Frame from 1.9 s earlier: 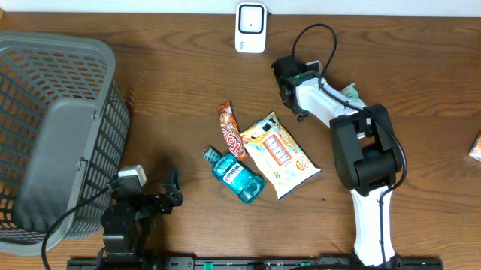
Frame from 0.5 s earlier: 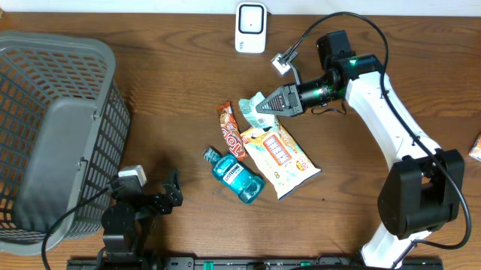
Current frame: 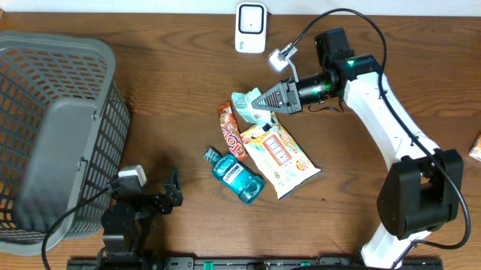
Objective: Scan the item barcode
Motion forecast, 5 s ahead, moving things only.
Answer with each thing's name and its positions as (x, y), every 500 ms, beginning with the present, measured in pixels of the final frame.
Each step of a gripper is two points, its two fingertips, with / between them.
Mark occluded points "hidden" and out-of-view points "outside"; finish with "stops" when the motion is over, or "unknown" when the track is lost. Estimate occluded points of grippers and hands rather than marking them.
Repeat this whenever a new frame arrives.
mint green wipes packet: (251, 107) (259, 113) (265, 127) (268, 131) (271, 124) (281, 84) (276, 43) hidden hidden (285, 14) (355, 47)
robot's right gripper: (254, 104)/(254, 104) (263, 112)/(263, 112) (269, 125)/(269, 125) (272, 132)/(272, 132) (272, 125)/(272, 125) (276, 83)/(276, 83) (273, 43)/(273, 43) (261, 13)/(261, 13) (257, 12)/(257, 12) (255, 13)/(255, 13) (311, 33)/(311, 33)

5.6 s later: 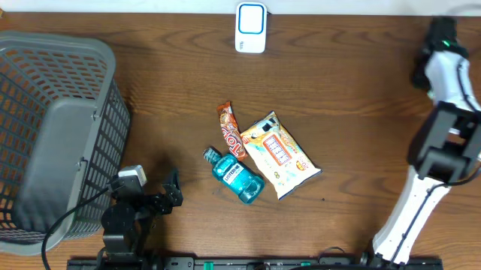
mint green wipes packet: (440, 87) (458, 109) (469, 122) stops
yellow snack bag: (280, 154) (280, 154) (280, 154) (280, 154) (280, 154) (280, 154) (280, 154) (280, 154) (276, 155) (268, 156) (260, 157)
robot's right gripper: (445, 82)/(445, 82) (459, 97)/(479, 108) (405, 4)/(444, 25) (304, 50)/(349, 51) (263, 129)/(301, 115) (262, 138)/(297, 124) (258, 152)/(290, 135) (251, 168)/(277, 146) (263, 166)/(288, 151) (283, 159)/(283, 159) (256, 163)/(256, 163)

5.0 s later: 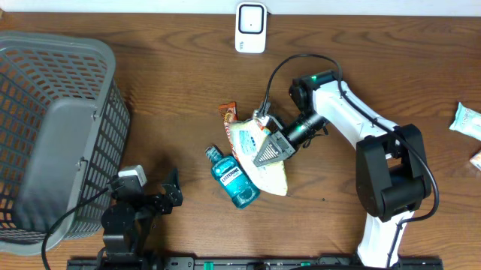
yellow snack bag: (260, 157) (259, 150) (258, 144) (258, 139) (258, 142) (255, 128) (249, 81) (246, 56) (244, 31) (288, 40) (379, 62)
robot's right gripper: (256, 163)/(256, 163) (246, 150)/(246, 150) (253, 140)/(253, 140) (255, 147)/(255, 147) (255, 150)/(255, 150) (251, 138)/(251, 138) (243, 73)/(244, 73) (238, 13)/(238, 13) (233, 4)/(233, 4) (282, 41)/(282, 41) (396, 52)/(396, 52)

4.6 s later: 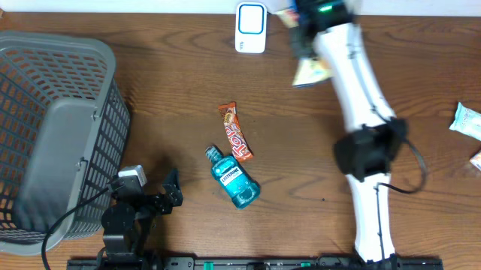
yellow snack bag: (308, 48) (401, 68) (440, 95) (447, 106) stops
robot's right gripper: (316, 44)/(317, 44) (401, 68)/(401, 68) (445, 96)/(453, 98) (446, 63)/outside (340, 14)/(385, 15) (236, 76)/(272, 61) (222, 126)/(248, 111) (216, 138)/(241, 122) (223, 134)/(243, 125) (228, 137)/(241, 133) (225, 138)/(236, 136)

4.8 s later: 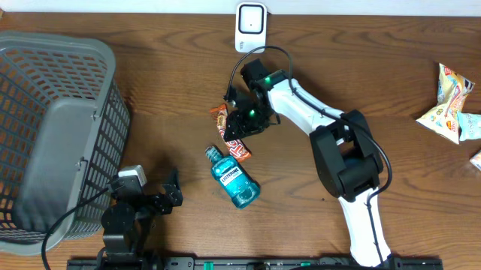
red candy bar: (229, 133) (229, 133) (225, 135) (259, 128) hidden (286, 126) stops
robot's right gripper: (226, 138)/(237, 136) (222, 140)/(236, 136) (221, 142)/(232, 137) (251, 138)/(251, 138) (301, 120)/(301, 120) (274, 119)/(274, 119) (267, 128)/(278, 128) (283, 116)/(299, 116) (270, 110)/(291, 111) (271, 123)/(293, 123) (281, 121)/(300, 122)

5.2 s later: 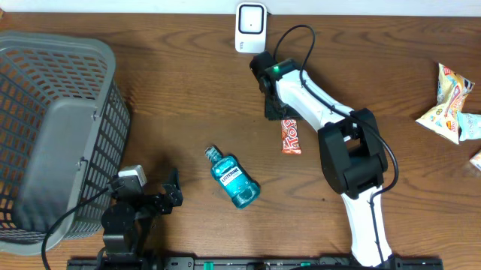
red candy bar: (289, 125) (285, 132) (258, 164) (244, 142) (226, 111) (205, 97) (198, 81) (200, 84) (201, 88) (238, 104) (242, 92)
robot's right gripper: (282, 117)/(296, 117) (289, 121)/(289, 121) (255, 158)/(255, 158) (244, 139)/(244, 139) (225, 103)/(225, 103) (205, 96)/(205, 96) (198, 80)/(198, 80) (197, 74)/(197, 74) (198, 74)/(198, 74) (231, 94)/(231, 94) (235, 82)/(235, 82)

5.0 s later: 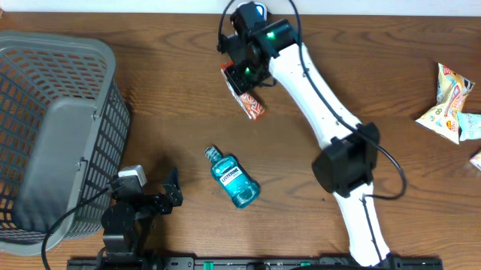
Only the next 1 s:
red candy bar: (242, 92) (243, 113) (244, 130)
robot's right gripper: (235, 82)/(235, 82) (263, 102)/(263, 102) (233, 128)/(233, 128)

